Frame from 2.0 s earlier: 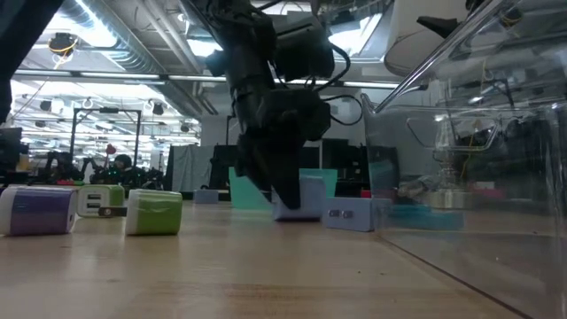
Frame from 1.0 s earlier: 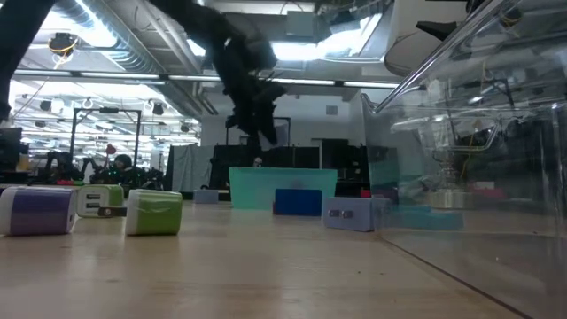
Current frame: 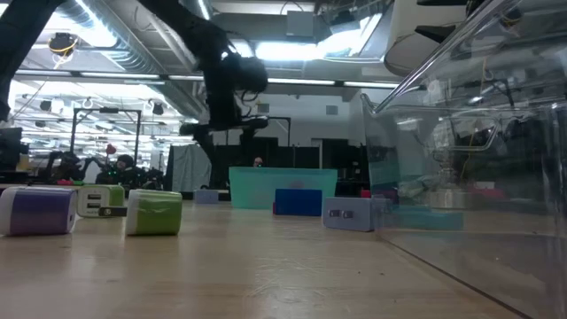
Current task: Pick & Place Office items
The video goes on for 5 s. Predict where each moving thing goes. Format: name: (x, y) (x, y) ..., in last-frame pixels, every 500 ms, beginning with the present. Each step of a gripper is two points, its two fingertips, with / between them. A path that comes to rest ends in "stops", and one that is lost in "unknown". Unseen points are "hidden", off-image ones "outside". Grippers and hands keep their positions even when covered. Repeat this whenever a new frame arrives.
lavender charger block: (206, 197) (206, 197) (206, 197) (206, 196) (206, 193) (207, 192) (207, 192) (206, 192) (213, 189) (232, 157) (265, 147)
robot's left gripper: (217, 166)/(244, 164) (202, 170)/(230, 166) (200, 185)/(229, 182) (193, 192)/(221, 190) (180, 206)/(210, 205) (173, 199)/(196, 201) (186, 199)/(205, 201) (207, 199)/(221, 199) (202, 200)/(208, 199) (244, 160)/(250, 155) (273, 139)/(278, 132)
robot's right gripper: (418, 3)/(414, 28) (417, 6)/(414, 31) (416, 14)/(413, 38) (416, 14)/(413, 38) (415, 19)/(413, 43) stops

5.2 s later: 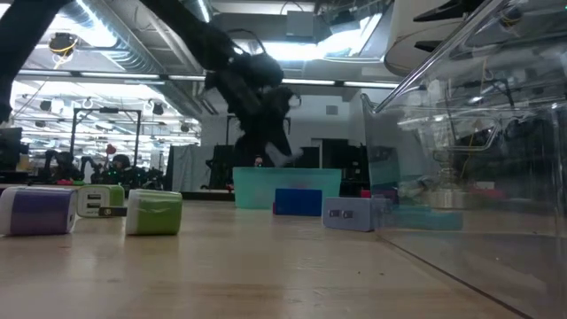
lavender charger with prongs: (355, 214) (355, 214) (355, 214) (355, 214) (355, 214) (355, 214) (344, 213) (321, 211) (308, 209) (293, 207) (282, 206)
robot's left gripper: (284, 163)/(290, 157) (287, 168)/(304, 153) (314, 98)/(332, 63) (343, 111)/(384, 72) (351, 168)/(405, 131) (350, 197)/(404, 162) (319, 205)/(370, 178) (304, 209)/(349, 189) (284, 210)/(322, 198) (262, 221)/(291, 220) (270, 217)/(301, 214)
robot's right gripper: (414, 20)/(413, 44) (415, 20)/(413, 44) (415, 20)/(413, 44) (417, 15)/(413, 41) (421, 9)/(415, 37) (421, 9)/(415, 38) (421, 10)/(415, 38) (420, 17)/(415, 45) (420, 21)/(416, 48) (421, 33)/(418, 60) (420, 34)/(418, 60)

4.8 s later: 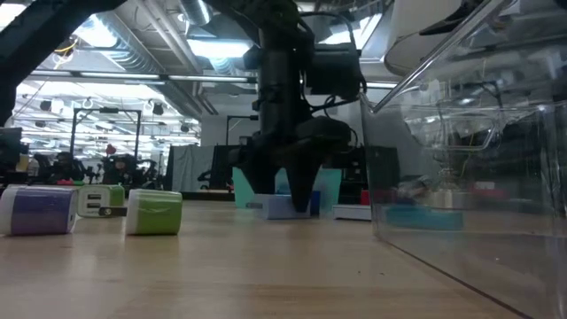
lavender charger with prongs: (283, 206) (281, 205) (291, 152) (292, 145) (293, 137) hidden hidden hidden hidden hidden hidden
green and white charger: (152, 213) (152, 213) (152, 213) (152, 213) (152, 213) (152, 213) (152, 213) (152, 213) (156, 213) (166, 213) (176, 213)
robot's left gripper: (269, 216)/(299, 214) (265, 225)/(288, 223) (289, 169)/(314, 154) (309, 102)/(327, 89) (292, 131)/(306, 124) (287, 161)/(308, 154) (261, 126)/(277, 112) (224, 104)/(239, 84) (180, 123)/(191, 105) (150, 159)/(158, 158) (136, 229)/(133, 240)
robot's right gripper: (420, 34)/(418, 60) (420, 31)/(418, 58) (419, 28)/(416, 55) (419, 28)/(416, 55) (419, 28)/(416, 55) (419, 30)/(416, 56) (419, 30)/(416, 57) (417, 32)/(415, 57) (420, 27)/(417, 54) (423, 23)/(419, 52) (424, 22)/(420, 51)

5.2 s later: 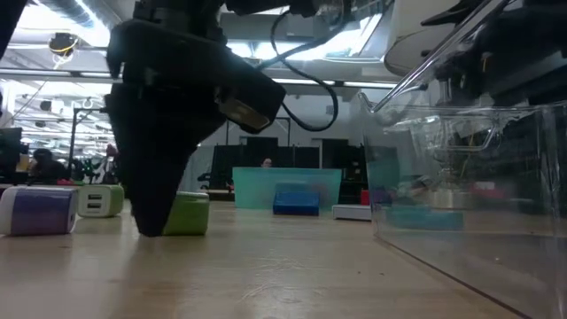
green and white charger: (180, 213) (181, 213) (171, 213) (205, 179) (278, 110) (293, 115) (294, 159) hidden hidden hidden hidden
robot's left gripper: (145, 227)/(145, 236) (183, 223)/(186, 230) (187, 227)/(194, 230) (176, 226)/(179, 225) (319, 73)/(328, 65) (298, 125)/(305, 121) (287, 160)/(305, 151) (232, 151)/(237, 146) (268, 142)/(287, 133) (304, 26)/(325, 6) (205, 89)/(220, 69)
robot's right gripper: (423, 24)/(419, 53) (414, 39)/(413, 67) (414, 41)/(412, 68) (414, 41)/(412, 68) (413, 42)/(412, 69) (410, 41)/(409, 67) (410, 41)/(409, 67) (408, 44)/(408, 70) (408, 42)/(408, 68) (412, 29)/(408, 56) (411, 28)/(408, 56)

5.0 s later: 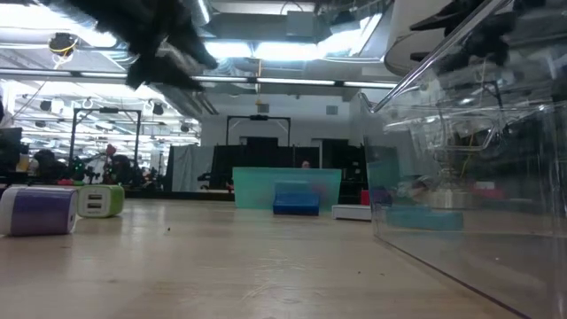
purple and white charger: (37, 211) (37, 211) (37, 211) (37, 211) (37, 211) (37, 211) (37, 211) (36, 209) (93, 155) (253, 24) (284, 58)
robot's left gripper: (205, 89)/(220, 69) (200, 76)/(212, 52) (195, 89)/(207, 68) (138, 140)/(139, 111) (70, 164)/(62, 116) (52, 183)/(52, 147) (32, 209)/(18, 186) (23, 244)/(16, 252) (70, 194)/(72, 182) (284, 12)/outside (294, 81)/(299, 70)

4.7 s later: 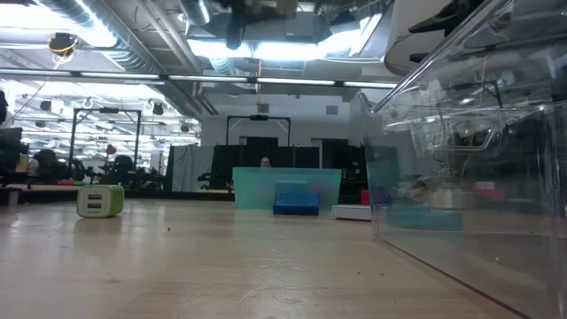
purple and white charger: (282, 5) (285, 94) (304, 128) hidden hidden hidden hidden hidden hidden hidden hidden
green dual USB charger: (100, 201) (100, 201) (100, 201) (100, 201) (100, 201) (100, 201) (100, 201) (100, 201) (97, 201) (155, 178) (274, 97)
robot's left gripper: (296, 14)/outside (301, 98)/(305, 88) (316, 135)/(320, 126) (309, 147)/(321, 125) (276, 132)/(285, 109) (165, 133)/(156, 119) (130, 147)/(75, 148) (134, 171)/(70, 171) (114, 224)/(67, 224) (160, 195)/(138, 194) (283, 103)/(289, 97)

